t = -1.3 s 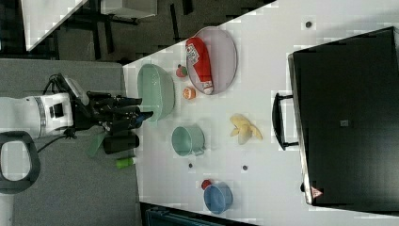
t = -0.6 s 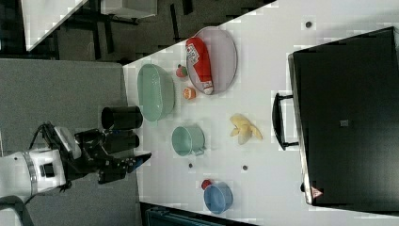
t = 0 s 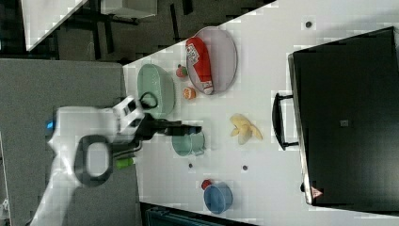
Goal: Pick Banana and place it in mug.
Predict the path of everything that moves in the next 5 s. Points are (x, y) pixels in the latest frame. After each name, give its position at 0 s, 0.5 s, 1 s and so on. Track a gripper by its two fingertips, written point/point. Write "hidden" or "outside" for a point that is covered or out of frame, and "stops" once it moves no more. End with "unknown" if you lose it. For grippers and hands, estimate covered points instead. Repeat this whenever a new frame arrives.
yellow peeled toy banana: (245, 129) (245, 129) (245, 130) (243, 129) (238, 129) (187, 127) (146, 128) (135, 140) (145, 145) (177, 142) (182, 140)
black two-finger gripper: (182, 124)/(201, 129) (207, 127)/(223, 128) (233, 131)/(244, 126) (244, 131)/(252, 126) (238, 127)/(244, 128) (189, 126)/(197, 127) (149, 128)/(157, 130) (138, 140)/(145, 142) (147, 146)/(154, 148) (176, 145)/(183, 148) (160, 139)/(171, 145)

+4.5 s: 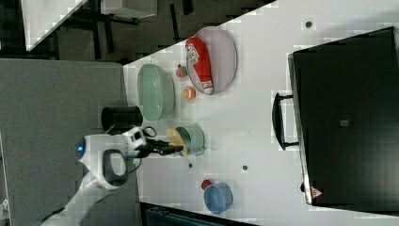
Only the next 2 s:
yellow peeled toy banana: (177, 142) (182, 140) (186, 138) stops
black two-finger gripper: (176, 145)/(183, 148) (161, 139)/(172, 145) (146, 133)/(161, 142) (136, 129)/(161, 152) (130, 126)/(161, 159)

